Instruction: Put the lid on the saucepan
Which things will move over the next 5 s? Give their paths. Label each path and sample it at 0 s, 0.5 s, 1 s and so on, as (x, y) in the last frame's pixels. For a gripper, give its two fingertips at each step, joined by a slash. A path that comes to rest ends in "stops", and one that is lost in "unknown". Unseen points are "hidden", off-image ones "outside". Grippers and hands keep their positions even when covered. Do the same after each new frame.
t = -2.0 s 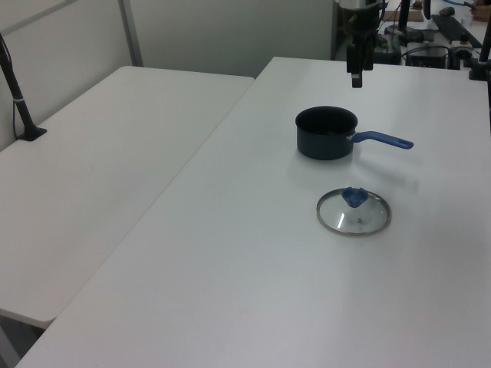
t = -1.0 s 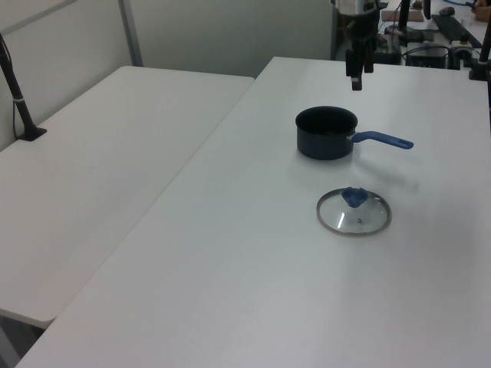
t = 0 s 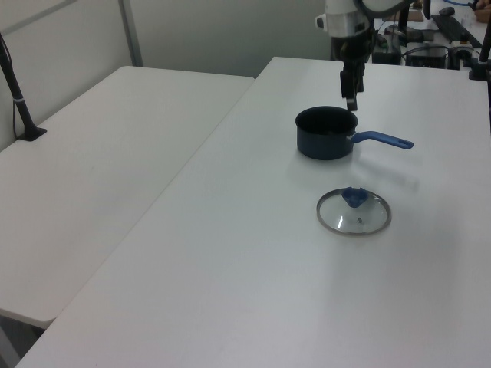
gripper: (359, 95)/(353, 113) (354, 130)/(355, 150) (341, 168)/(344, 190) (344, 185)/(348, 208) (347, 192)/(352, 214) (351, 198)/(354, 213) (351, 198)/(354, 213) (349, 182)/(354, 205) (367, 182)/(374, 205) (362, 189)/(366, 212) (361, 194)/(364, 212)

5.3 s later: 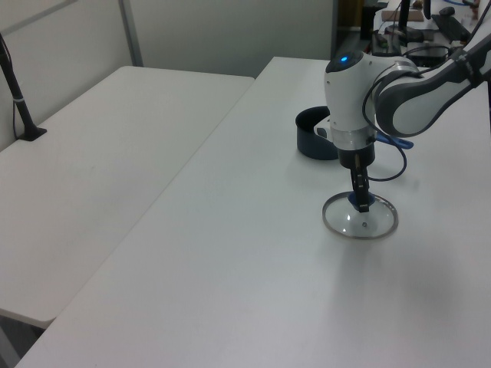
glass lid with blue knob: (360, 215) (358, 211) (348, 195) (336, 156) (332, 121) (334, 111) (331, 114) (329, 116) stops
gripper: (362, 195)/(364, 212) (360, 193)/(362, 209) (350, 176)/(352, 193) (341, 137)/(338, 151) (338, 103)/(334, 115) (341, 94)/(335, 105) (337, 98)/(331, 109) (334, 101)/(327, 112) (333, 102)/(327, 113) (331, 103)/(324, 113) (330, 103)/(323, 113)

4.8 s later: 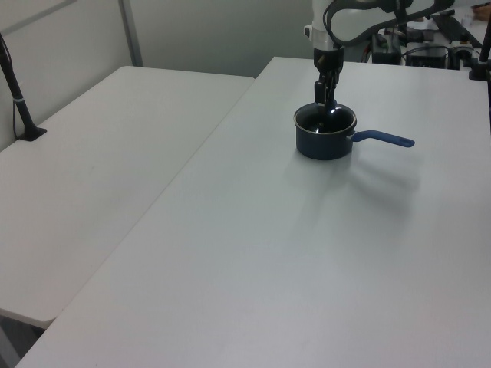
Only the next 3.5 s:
gripper: (330, 103)/(323, 113) (330, 102)/(323, 113) (332, 98)/(321, 112) (332, 99)/(321, 113) (332, 103)/(321, 118) (328, 109)/(317, 123) (330, 112)/(319, 127) (340, 101)/(330, 115)

